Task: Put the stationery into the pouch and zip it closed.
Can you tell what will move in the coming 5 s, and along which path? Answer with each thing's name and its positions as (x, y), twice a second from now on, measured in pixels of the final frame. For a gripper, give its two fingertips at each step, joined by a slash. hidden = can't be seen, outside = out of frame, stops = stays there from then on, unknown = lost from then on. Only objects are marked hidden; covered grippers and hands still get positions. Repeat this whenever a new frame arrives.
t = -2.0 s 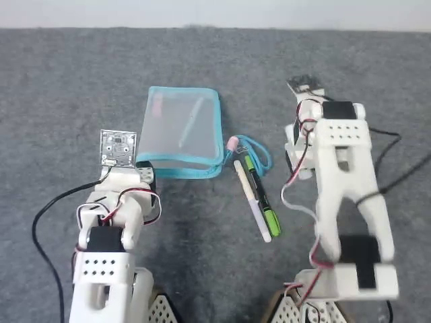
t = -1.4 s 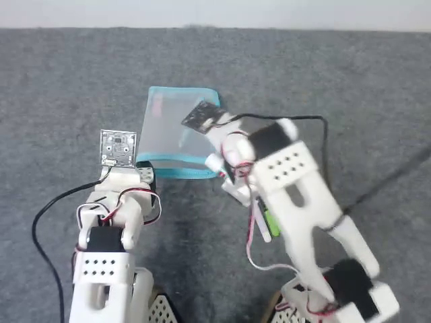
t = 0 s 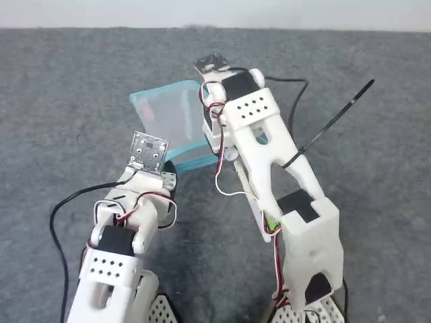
blue-trimmed mesh zipper pouch: (181, 127) (181, 127) (185, 128) (183, 129) (178, 129) (173, 129) (168, 130) (168, 130) (168, 130) (170, 130) (174, 129)
white and green glue stick: hidden hidden (197, 125) (196, 111) (193, 112) (190, 113) (187, 114) (187, 114) (187, 114) (188, 114) (190, 112)
green and black highlighter: (262, 196) (262, 196) (262, 196) (262, 196) (261, 196) (261, 195) (260, 195) (257, 200) (253, 204) (230, 189) (217, 178)
left gripper: (162, 160)/(167, 160) (162, 160)/(167, 160) (156, 159)/(160, 159) (150, 159)/(154, 159) (142, 158)/(146, 158) (134, 158)/(138, 157) (126, 157)/(131, 157) (126, 157)/(131, 157) (126, 157)/(131, 157) (129, 157)/(134, 157) (135, 157)/(140, 156)
right gripper: (207, 130)/(219, 124) (204, 124)/(221, 118) (227, 132)/(245, 122) (255, 183)/(271, 176) (258, 192)/(272, 185) (261, 201)/(273, 195) (264, 209)/(274, 205) (267, 215)/(275, 210) (269, 220)/(275, 215) (255, 213)/(261, 207) (223, 188)/(229, 182)

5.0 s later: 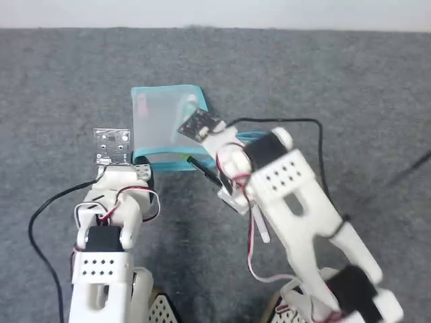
blue-trimmed mesh zipper pouch: (174, 129) (193, 130) (188, 127) (181, 125) (173, 128) (164, 131) (170, 127) stops
green and black highlighter: (217, 178) (217, 154) (208, 128) hidden hidden (182, 123) (182, 118) stops
cream and lavender pen: (253, 201) (253, 201) (253, 201) hidden hidden (253, 201) hidden (246, 200) (245, 196) (243, 189) (241, 182)
left gripper: (135, 157)/(140, 156) (164, 159)/(171, 160) (174, 159)/(182, 160) (161, 157)/(169, 157) (140, 156)/(147, 156) (119, 156)/(123, 155) (134, 154)/(139, 154) stops
right gripper: (223, 188)/(229, 182) (219, 160)/(226, 154) (208, 135)/(218, 129) (189, 135)/(202, 126) (213, 167)/(227, 158) (247, 205)/(262, 197) (249, 211)/(263, 203) (249, 211)/(259, 206) (248, 206)/(255, 201) (246, 199)/(253, 193) (244, 192)/(251, 185)

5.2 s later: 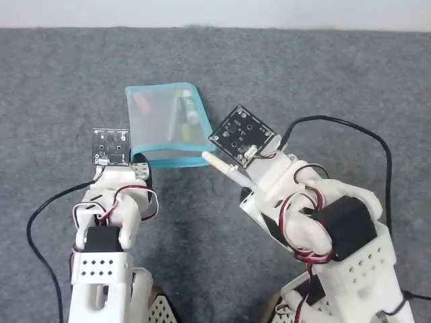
blue-trimmed mesh zipper pouch: (170, 127) (174, 126) (179, 125) (181, 125) (185, 125) (184, 125) (181, 124) (185, 124) (184, 124) (181, 123) (181, 122)
white and green glue stick: (190, 107) (192, 106) (195, 104) (197, 104) (200, 104) hidden hidden (197, 102) (196, 101) (193, 100) (193, 100)
green and black highlighter: (183, 117) (186, 115) (189, 114) (192, 113) (196, 113) hidden hidden (195, 112) (194, 112) (190, 111) (189, 110)
cream and lavender pen: (240, 179) (229, 181) (219, 183) (219, 176) (212, 163) (198, 140) (184, 133) (181, 132) (180, 131) (175, 129) (174, 126)
left gripper: (133, 153)/(137, 153) (140, 153)/(145, 153) (148, 153)/(153, 153) (153, 152)/(158, 153) (157, 151)/(165, 153) stops
right gripper: (243, 189)/(250, 182) (236, 192)/(242, 185) (228, 196)/(234, 188) (224, 187)/(230, 180) (208, 168)/(214, 161) (196, 146)/(203, 139) (200, 146)/(209, 138) (240, 159)/(253, 150) (233, 163)/(246, 154) (226, 150)/(239, 141) (234, 144)/(242, 137)

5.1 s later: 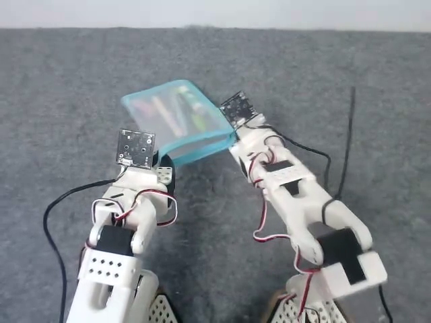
blue-trimmed mesh zipper pouch: (181, 122) (183, 123) (177, 125) (174, 124) (172, 124) stops
white and green glue stick: (193, 100) (195, 101) (191, 103) (190, 103) (188, 102) (184, 101) (179, 100) (179, 100) (186, 106) (182, 105) (182, 105)
green and black highlighter: (189, 110) (191, 111) (188, 115) (186, 115) (183, 114) (180, 112) (176, 110) (176, 110) (179, 115) stops
cream and lavender pen: (174, 126) (176, 127) (170, 125) (170, 127) (168, 128) (164, 128) (161, 127) (161, 127) (166, 131) stops
left gripper: (158, 151)/(166, 154) (158, 151)/(166, 154) (157, 151)/(164, 155) (149, 150)/(157, 154) (145, 150)/(152, 153) (144, 150)/(152, 154) (144, 151)/(152, 154) (144, 151)/(152, 154) (141, 145)/(147, 147) stops
right gripper: (236, 143)/(243, 137) (235, 149)/(243, 143) (227, 154)/(238, 145) (216, 155)/(225, 147) (217, 155)/(225, 148) (236, 155)/(245, 148) (255, 155)/(264, 149) (234, 162)/(246, 151) (213, 148)/(232, 120) (208, 137)/(222, 106) (222, 137)/(230, 127)

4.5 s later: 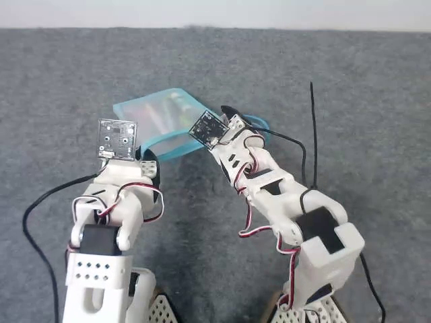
blue-trimmed mesh zipper pouch: (170, 123) (170, 124) (191, 136) (214, 137) (227, 141) (233, 143) (203, 132) (211, 139) (188, 126) (181, 124) (181, 124)
white and green glue stick: (182, 105) (182, 105) (213, 116) (249, 120) (262, 128) (268, 133) (228, 117) (240, 128) (207, 106) (195, 100) (195, 100)
green and black highlighter: (178, 114) (178, 114) hidden hidden (249, 133) (248, 135) (215, 121) (216, 135) (187, 116) (175, 112) (175, 112)
cream and lavender pen: (165, 131) (165, 131) (185, 132) (216, 132) (220, 135) (221, 136) (196, 125) (201, 133) (174, 112) (169, 113) (169, 113)
left gripper: (141, 145)/(147, 148) (141, 146)/(148, 149) (144, 149)/(151, 153) (156, 160)/(162, 160) (157, 151)/(162, 152) (157, 148)/(162, 148) (132, 150)/(137, 150) (138, 149)/(143, 150) (133, 151)/(139, 151) stops
right gripper: (208, 137)/(222, 106) (222, 137)/(230, 127) (231, 173)/(236, 168) (209, 176)/(213, 172) (199, 188)/(202, 183) (190, 199)/(194, 194) (195, 199)/(198, 193) (169, 219)/(172, 213) (202, 205)/(211, 188) (219, 185)/(232, 173) (203, 178)/(211, 170)

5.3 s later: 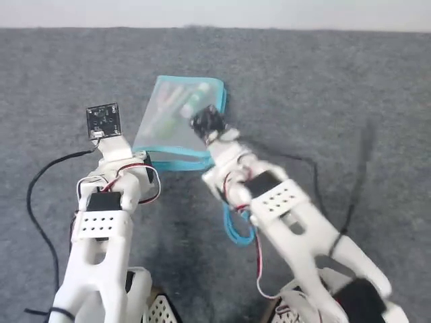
blue-trimmed mesh zipper pouch: (181, 124) (199, 129) (198, 129) (197, 129) (196, 129) (194, 128) (193, 124) (192, 111) (186, 122) (184, 120) (181, 118)
white and green glue stick: (195, 100) (220, 108) (218, 109) (217, 109) (216, 109) (215, 111) (213, 112) hidden hidden hidden (205, 106)
green and black highlighter: (175, 112) (200, 116) (198, 116) (196, 117) (195, 118) (193, 119) (191, 120) hidden hidden hidden (187, 113)
cream and lavender pen: (169, 113) (190, 117) (188, 116) (186, 116) (184, 115) (183, 115) (182, 116) hidden (175, 113) (173, 111) (171, 110)
left gripper: (135, 151)/(141, 151) (141, 150)/(146, 151) (142, 150)/(147, 151) (143, 151)/(148, 151) (143, 151)/(149, 151) (143, 151)/(148, 151) (140, 151)/(150, 151) (143, 153)/(171, 155) (180, 157)/(211, 174) (183, 159)/(200, 168) (180, 159)/(186, 161)
right gripper: (209, 172)/(215, 167) (175, 184)/(181, 177) (189, 183)/(201, 164) (203, 183)/(222, 151) (217, 182)/(243, 139) (213, 174)/(232, 143) (210, 162)/(223, 145) (212, 142)/(218, 137) (211, 160)/(217, 155) (211, 170)/(217, 164) (210, 174)/(216, 168)

